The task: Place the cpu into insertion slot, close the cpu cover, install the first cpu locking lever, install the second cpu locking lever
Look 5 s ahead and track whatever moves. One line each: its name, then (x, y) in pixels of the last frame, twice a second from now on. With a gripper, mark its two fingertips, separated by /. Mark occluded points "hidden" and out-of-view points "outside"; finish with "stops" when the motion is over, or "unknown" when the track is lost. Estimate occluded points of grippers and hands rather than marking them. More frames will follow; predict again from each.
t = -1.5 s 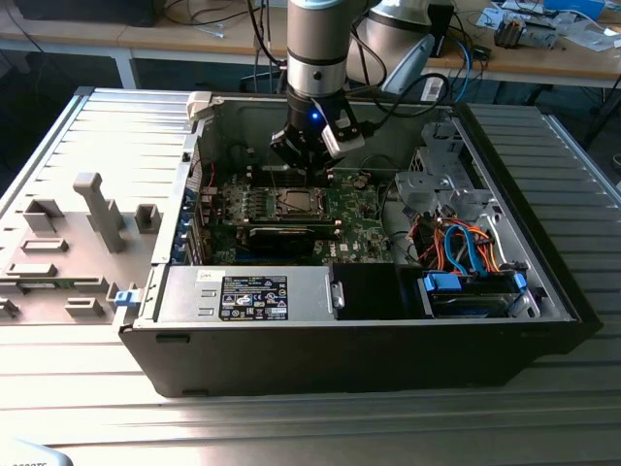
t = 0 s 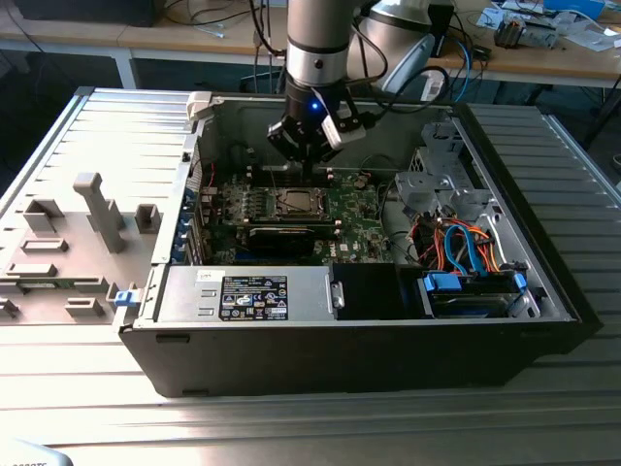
gripper: (307, 178)/(306, 178) (300, 177)/(300, 177) (291, 176)/(291, 176) (282, 176)/(282, 176) (275, 174)/(274, 174) (266, 172)/(265, 172) (262, 169)/(261, 169) (261, 167)/(261, 167) (261, 161)/(261, 161) (261, 158)/(261, 158) (266, 159)/(266, 159)

